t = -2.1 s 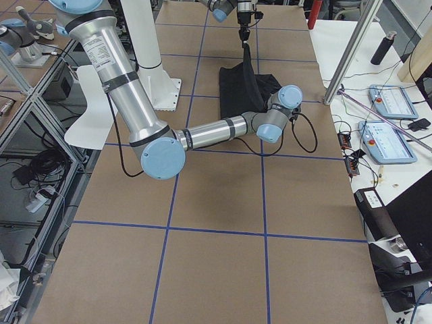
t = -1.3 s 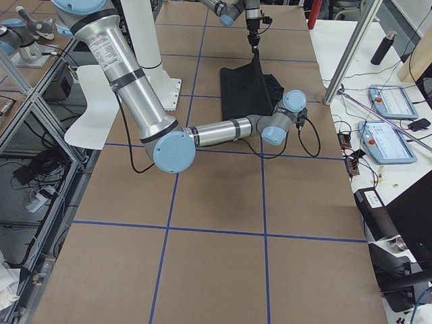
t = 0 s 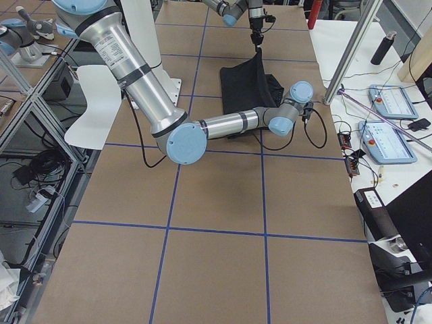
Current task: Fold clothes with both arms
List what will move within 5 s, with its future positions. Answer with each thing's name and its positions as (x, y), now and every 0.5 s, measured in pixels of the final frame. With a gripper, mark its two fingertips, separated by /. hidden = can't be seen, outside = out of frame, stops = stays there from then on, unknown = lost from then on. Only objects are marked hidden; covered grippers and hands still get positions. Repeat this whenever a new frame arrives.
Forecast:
robot's left gripper: (257, 52)/(257, 52) (258, 53)/(258, 53) (259, 53)/(259, 53) (263, 50)/(264, 50) (265, 52)/(265, 52) (265, 53)/(265, 53) (265, 53)/(265, 53) (265, 53)/(265, 53) (265, 52)/(267, 53) (264, 48)/(270, 50) (264, 47)/(271, 49)
robot's right gripper: (277, 114)/(277, 115) (279, 110)/(279, 110) (281, 108)/(281, 108) (284, 106)/(284, 106) (285, 111)/(285, 111) (285, 117)/(285, 117) (285, 117)/(285, 118) (285, 113)/(285, 114) (286, 110)/(284, 113) (289, 105)/(283, 120) (273, 109)/(268, 124)

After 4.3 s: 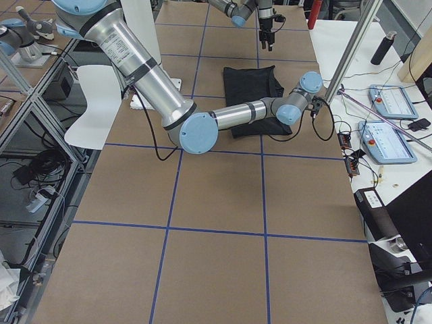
black garment: (256, 101) (256, 101) (256, 102) (256, 102) (256, 102) (256, 102) (255, 102) (247, 102) (232, 100) (222, 99) (222, 99)
robot's left gripper: (264, 50)/(269, 52) (264, 48)/(271, 50) (263, 45)/(270, 47) (263, 44)/(270, 46) (263, 44)/(270, 45) (263, 43)/(269, 44) stops
robot's right gripper: (288, 107)/(285, 118) (279, 107)/(273, 123) (257, 116)/(252, 131) (244, 123)/(239, 138) (238, 124)/(234, 138) (237, 127)/(234, 137) (231, 130)/(231, 131) (209, 116)/(209, 117) (187, 97)/(187, 98) (178, 87)/(177, 90) (190, 81)/(187, 96)

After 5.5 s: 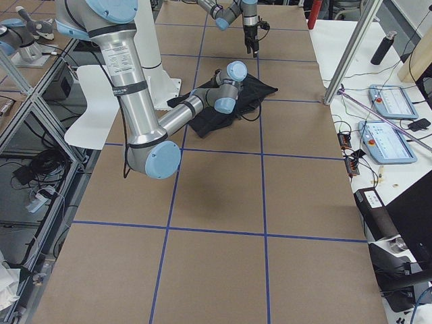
black garment: (222, 99) (222, 99) (222, 99) (222, 99) (222, 99) (222, 99) (222, 99) (222, 99) (229, 98) (236, 96) (242, 95)
robot's left gripper: (250, 54)/(255, 57) (243, 59)/(248, 64) (238, 64)/(242, 70) (237, 65)/(242, 71) (237, 68)/(240, 71) (236, 68)/(238, 71) (237, 69)/(237, 69) (236, 67)/(236, 67) (245, 67)/(245, 67) (262, 69)/(262, 69) (274, 68)/(274, 68)
robot's right gripper: (211, 81)/(207, 97) (218, 81)/(214, 97) (220, 81)/(215, 98) (220, 82)/(215, 98) (220, 83)/(216, 99) (220, 83)/(216, 99) (221, 83)/(216, 99) (221, 83)/(216, 99) (223, 84)/(218, 100) stops

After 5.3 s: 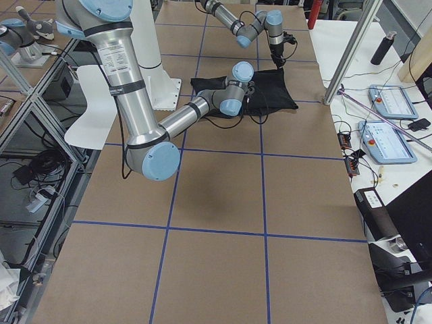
robot's left gripper: (279, 71)/(279, 71) (283, 74)/(283, 75) (287, 76)/(287, 76) (290, 76)/(290, 77) (293, 74)/(294, 74) (295, 70)/(299, 72) (291, 60)/(297, 64) (278, 53)/(283, 57) (271, 50)/(276, 54) (266, 48)/(270, 52) (264, 47)/(268, 50)
robot's right gripper: (226, 85)/(221, 101) (227, 85)/(222, 101) (227, 85)/(222, 102) (228, 86)/(223, 102) (229, 86)/(224, 102) (229, 87)/(224, 103) (229, 85)/(225, 101) (227, 84)/(224, 100) (222, 87)/(221, 101) (213, 89)/(214, 99) (207, 94)/(210, 103)

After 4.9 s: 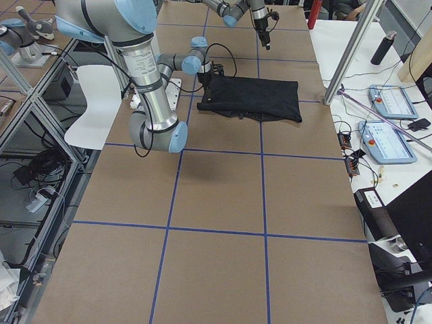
robot's right gripper: (207, 94)/(210, 103) (207, 96)/(210, 104) (206, 100)/(209, 107) (206, 101)/(209, 109) (206, 103)/(210, 111) (206, 105)/(209, 113) (206, 108)/(209, 115) (207, 111)/(210, 118) (209, 117)/(213, 124) (213, 110)/(218, 118) (218, 105)/(222, 113)

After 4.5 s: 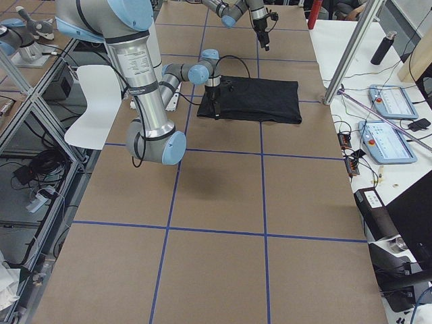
robot's right gripper: (213, 110)/(218, 118) (218, 105)/(222, 113) (218, 107)/(222, 114) (218, 109)/(223, 116) (220, 110)/(225, 117) (221, 117)/(226, 124) (223, 116)/(228, 124) (230, 106)/(235, 113) (235, 107)/(240, 114) (236, 108)/(241, 116) (236, 110)/(241, 118)

